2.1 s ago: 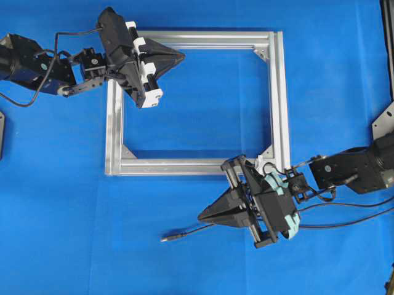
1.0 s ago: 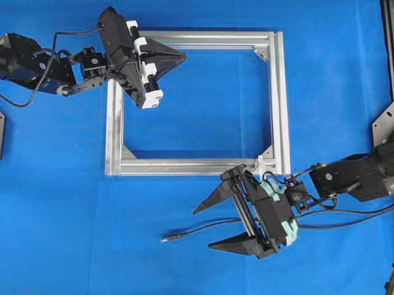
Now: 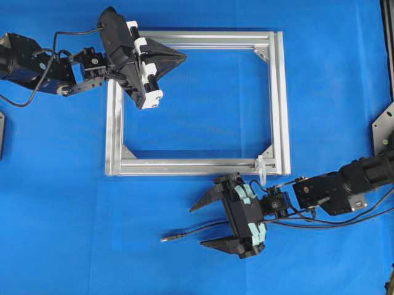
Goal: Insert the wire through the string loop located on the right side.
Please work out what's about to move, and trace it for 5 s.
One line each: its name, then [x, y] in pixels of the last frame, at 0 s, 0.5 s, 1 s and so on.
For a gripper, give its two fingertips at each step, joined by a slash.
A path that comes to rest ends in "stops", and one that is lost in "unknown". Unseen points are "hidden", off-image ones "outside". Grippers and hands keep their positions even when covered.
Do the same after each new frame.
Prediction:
black wire with plug: [276, 224] [276, 223] [275, 222] [275, 222] [275, 222] [275, 222] [275, 222] [276, 222] [284, 218] [310, 206] [331, 192]
robot's right gripper: [200, 248]/[191, 210] [197, 248]/[188, 213] [192, 231]/[192, 230] [192, 231]/[192, 230] [195, 233]/[194, 232] [195, 232]/[195, 231] [196, 233]/[195, 232] [195, 233]/[195, 232] [208, 230]/[208, 229] [266, 217]/[266, 216] [312, 198]/[312, 197]

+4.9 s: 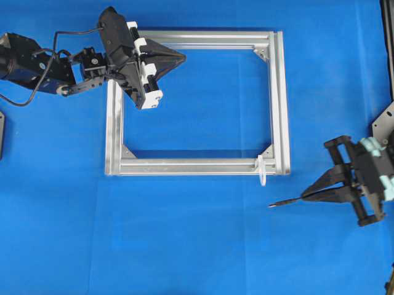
black wire with plug: [330, 194] [334, 184] [331, 166] [331, 166] [331, 166] [331, 166] [330, 166] [322, 170] [315, 173] stops
robot's left gripper: [183, 58]/[184, 60] [183, 58]/[184, 60] [183, 57]/[184, 60] [183, 58]/[184, 60] [183, 57]/[184, 60] [183, 58]/[184, 60] [183, 58]/[184, 60] [183, 58]/[184, 60] [183, 58]/[184, 60] [190, 86]/[190, 88] [188, 167]/[187, 170]
robot's right gripper: [305, 200]/[305, 199] [313, 189]/[312, 188] [305, 170]/[305, 169] [305, 170]/[305, 169] [305, 170]/[305, 169] [305, 170]/[305, 169] [305, 170]/[305, 169] [291, 172]/[291, 171] [271, 176]/[271, 175] stops

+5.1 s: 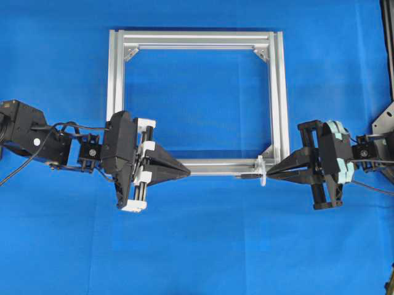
robot's left gripper: [187, 172]/[186, 175] [201, 177]/[201, 179] [246, 169]/[246, 172] [254, 172]/[254, 174] [254, 169]/[254, 179] [252, 156]/[252, 195] [248, 159]/[248, 195] [248, 159]/[248, 195] [246, 175]/[246, 181] [246, 175]/[246, 181] [236, 175]/[236, 181]
robot's right gripper: [270, 176]/[270, 175] [270, 176]/[270, 175] [271, 176]/[270, 175] [270, 176]/[270, 175] [270, 176]/[270, 175] [270, 176]/[270, 175] [270, 176]/[270, 175] [271, 176]/[271, 175] [270, 175]/[270, 174] [270, 175]/[270, 174] [274, 197]/[268, 155]

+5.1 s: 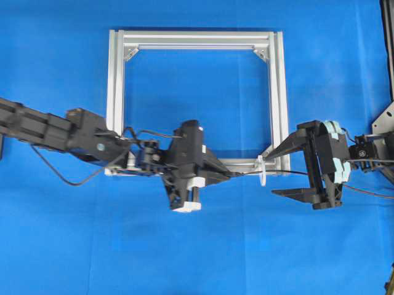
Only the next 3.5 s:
black wire with plug: [307, 175] [275, 178] [243, 172] stops
robot's left gripper: [229, 174]/[229, 180] [165, 163]/[165, 168] [103, 151]/[102, 157] [97, 153]/[96, 159] [99, 145]/[97, 168] [101, 139]/[97, 174] [102, 125]/[99, 161] [102, 124]/[99, 161]
robot's right gripper: [274, 197]/[268, 156] [273, 197]/[268, 156] [274, 197]/[268, 156] [273, 197]/[268, 156] [273, 197]/[267, 156] [276, 196]/[269, 153] [281, 191]/[273, 145] [281, 191]/[272, 145]

